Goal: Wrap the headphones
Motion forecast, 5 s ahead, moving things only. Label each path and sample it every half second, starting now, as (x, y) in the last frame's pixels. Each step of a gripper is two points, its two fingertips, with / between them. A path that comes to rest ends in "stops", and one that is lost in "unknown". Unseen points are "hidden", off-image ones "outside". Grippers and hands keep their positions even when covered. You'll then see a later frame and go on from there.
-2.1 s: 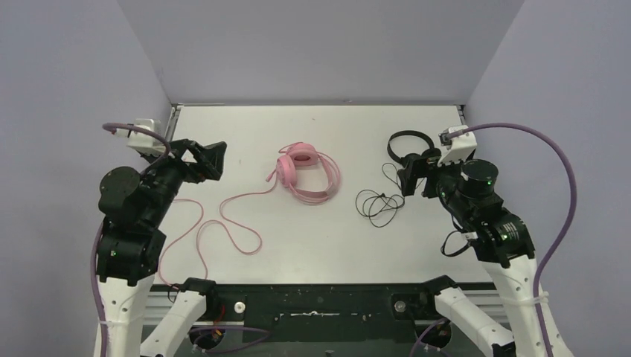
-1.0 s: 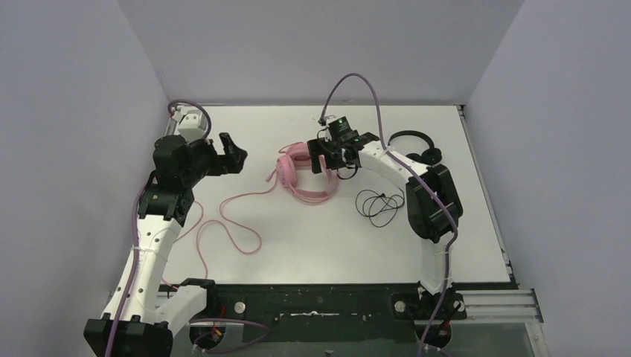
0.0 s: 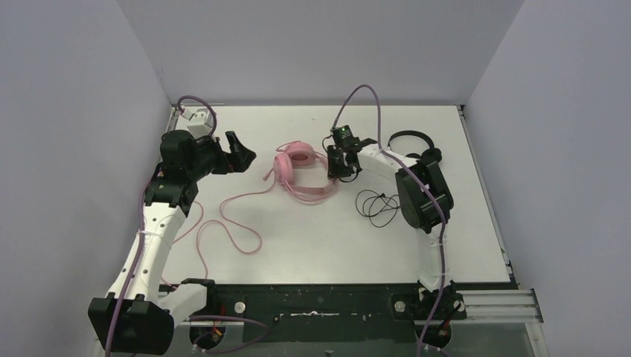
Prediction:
pink headphones with cable: (305, 172) (319, 158) (318, 155) (312, 166) (312, 183) (312, 200) (308, 206) (309, 202) (312, 198) stops
robot's left gripper: (229, 154)/(255, 153) (243, 156)/(265, 156) (267, 162)/(287, 176) (282, 163)/(297, 170) (268, 154)/(284, 158) (285, 167)/(300, 170) (298, 175)/(304, 176) (301, 175)/(305, 175) (303, 175)/(307, 176) (308, 174)/(310, 175) (308, 171)/(310, 172)
robot's right gripper: (330, 177)/(336, 177) (344, 176)/(347, 177) (345, 172)/(347, 173) (342, 168)/(345, 168) (348, 157)/(350, 153) (324, 168)/(325, 164) (311, 171)/(312, 167) (312, 174)/(323, 157) (334, 176)/(358, 158) (319, 169)/(333, 147) (328, 161)/(330, 157)

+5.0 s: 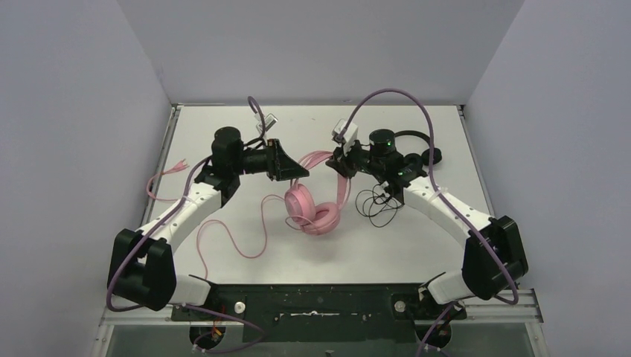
pink headphones with cable: (317, 196) (328, 169) (340, 142) (351, 121) (358, 129) (356, 145) (358, 122) (349, 136) (329, 182) (314, 201) (310, 199)
robot's left gripper: (307, 171)/(309, 172) (284, 151)/(294, 159) (292, 163)/(303, 168) (313, 173)/(318, 178) (293, 167)/(294, 168) (296, 180)/(297, 182) (319, 200)/(319, 202) (311, 193)/(322, 216) (253, 157)/(273, 161) (222, 167)/(244, 159) (267, 166)/(287, 164)
robot's right gripper: (328, 161)/(330, 158) (371, 151)/(375, 150) (381, 125)/(385, 125) (375, 116)/(379, 116) (393, 125)/(397, 125) (383, 150)/(387, 150) (393, 127)/(397, 129) (377, 111)/(381, 110) (323, 158)/(323, 153) (308, 181)/(311, 153) (343, 155)/(373, 149)

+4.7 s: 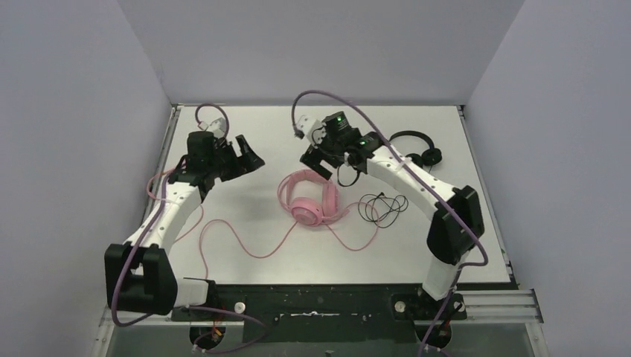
pink headphones with cable: (310, 199) (310, 199) (307, 201) (309, 195) (309, 189) (309, 188) (309, 185) (302, 177) (281, 155) (272, 143) (268, 151)
robot's left gripper: (243, 169)/(263, 162) (268, 163)/(289, 160) (267, 159)/(288, 159) (276, 177)/(297, 178) (271, 174)/(293, 177) (272, 177)/(291, 182) (277, 178)/(279, 179) (268, 168)/(270, 169) (236, 154)/(239, 154) (240, 147)/(242, 147) (240, 143)/(243, 142)
robot's right gripper: (320, 169)/(336, 143) (327, 174)/(357, 173) (325, 199)/(340, 196) (327, 182)/(336, 178) (331, 174)/(340, 167) (328, 174)/(336, 166) (329, 169)/(338, 161) (335, 160)/(365, 140) (362, 164)/(389, 157) (337, 171)/(356, 161) (324, 178)/(339, 169)

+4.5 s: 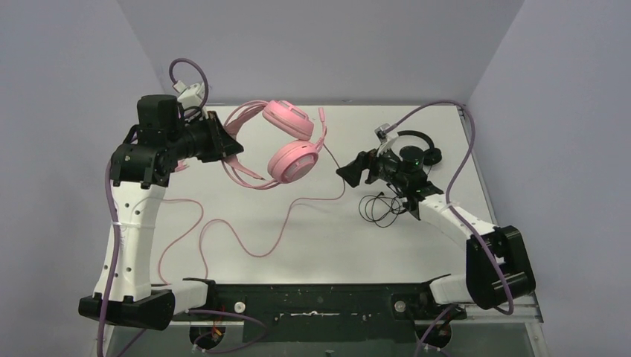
pink headphones with cable: (272, 143) (268, 152) (263, 160) (264, 166) (273, 166) (284, 159) (284, 151) (276, 139) (268, 121) (269, 113) (273, 115)
robot's left gripper: (240, 147)/(242, 147) (240, 142)/(243, 142) (236, 144)/(239, 144) (220, 170)/(223, 170) (237, 170)/(240, 171) (248, 153)/(251, 153) (247, 142)/(250, 143) (248, 147)/(251, 147) (236, 138)/(239, 136) (234, 131)/(236, 129) (253, 127)/(254, 126)
robot's right gripper: (337, 171)/(355, 161) (324, 177)/(339, 169) (348, 156)/(350, 155) (368, 118)/(370, 115) (333, 130)/(334, 126) (317, 157)/(317, 153) (298, 158)/(299, 154) (282, 166)/(284, 164) (294, 181)/(296, 179) (322, 187)/(324, 186) (321, 180)/(322, 178)

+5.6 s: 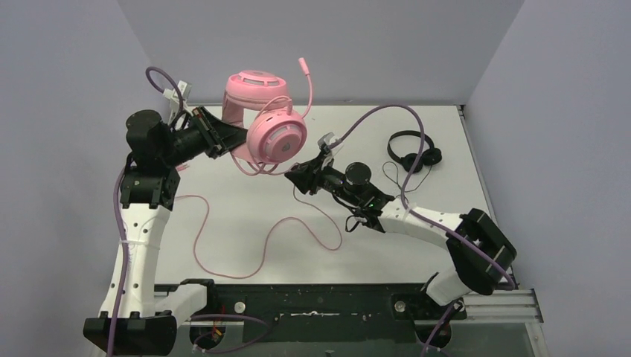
pink headphones with cable: (264, 120) (261, 115) (263, 120) (264, 125) (271, 139) (283, 160) (300, 212) (294, 215) (284, 202) (278, 178) (276, 165)
robot's left gripper: (252, 132)/(253, 131) (249, 132)/(250, 130) (248, 130)/(249, 129) (245, 134)/(246, 133) (241, 135)/(243, 134) (252, 147)/(254, 148) (262, 189)/(265, 192) (260, 187)/(262, 190) (243, 179)/(246, 182) (232, 170)/(235, 171) (234, 146)/(238, 146)
robot's right gripper: (286, 172)/(292, 167) (281, 176)/(293, 165) (283, 176)/(288, 171) (328, 178)/(329, 177) (350, 190)/(351, 189) (358, 177)/(359, 176) (363, 148)/(365, 147) (348, 151)/(350, 150) (337, 149)/(338, 148) (305, 161)/(307, 160) (284, 182)/(286, 181)

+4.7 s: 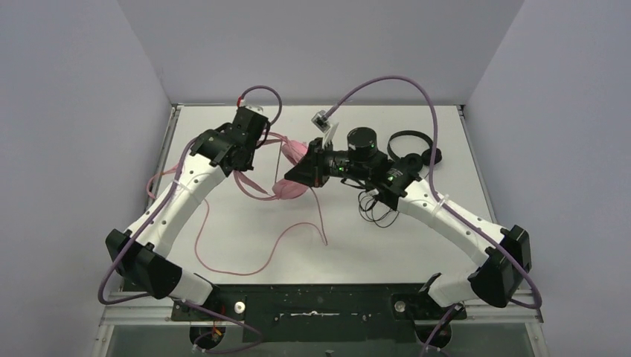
pink headphones with cable: (275, 168) (277, 163) (279, 158) (281, 153) (277, 130) (282, 125) (281, 118) (285, 130) (300, 171) (302, 216) (290, 223)
robot's left gripper: (234, 161)/(237, 162) (234, 141)/(238, 141) (235, 140)/(239, 141) (235, 144)/(239, 145) (231, 130)/(235, 130) (234, 128)/(238, 127) (232, 116)/(236, 116) (223, 116)/(227, 115) (262, 131)/(265, 131) (273, 201)/(275, 204) (255, 186)/(257, 189)
robot's right gripper: (286, 175)/(287, 174) (281, 178)/(283, 177) (281, 183)/(283, 181) (280, 188)/(281, 186) (282, 201)/(284, 198) (276, 213)/(291, 194) (287, 215)/(292, 207) (293, 213)/(295, 211) (307, 191)/(308, 190) (328, 184)/(329, 182) (336, 192)/(337, 190)

